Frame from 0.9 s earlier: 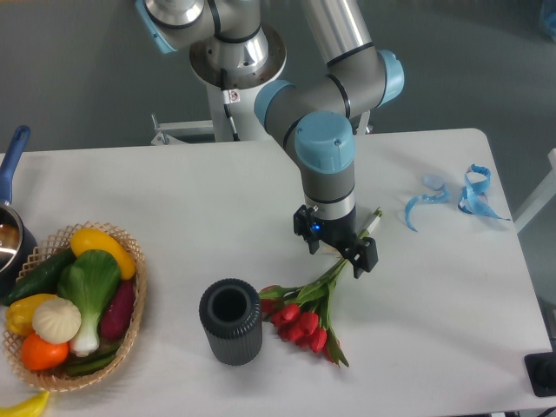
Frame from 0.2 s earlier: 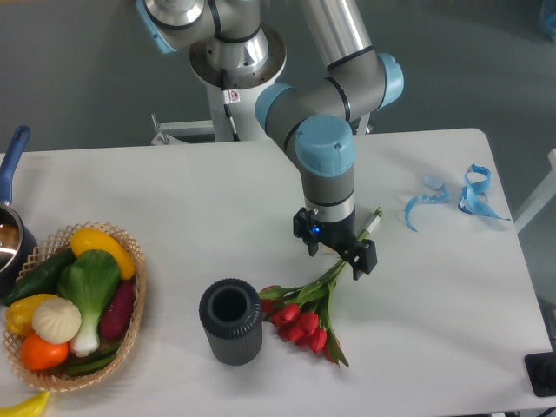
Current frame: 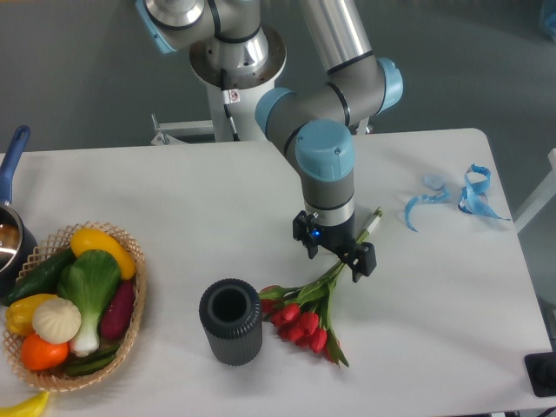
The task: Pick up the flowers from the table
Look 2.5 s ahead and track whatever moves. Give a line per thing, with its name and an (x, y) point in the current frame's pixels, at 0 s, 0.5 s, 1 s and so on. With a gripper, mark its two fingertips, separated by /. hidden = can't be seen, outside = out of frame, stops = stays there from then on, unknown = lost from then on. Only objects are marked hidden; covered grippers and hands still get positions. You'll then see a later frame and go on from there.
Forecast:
red tulip bouquet: (318, 296) (318, 296) (318, 296) (314, 295) (331, 287) (354, 268)
robot gripper: (312, 258)/(355, 281) (303, 266)/(345, 290) (302, 275)/(340, 298) (316, 282)/(328, 289) (334, 270)/(347, 276) (358, 249)/(373, 255)

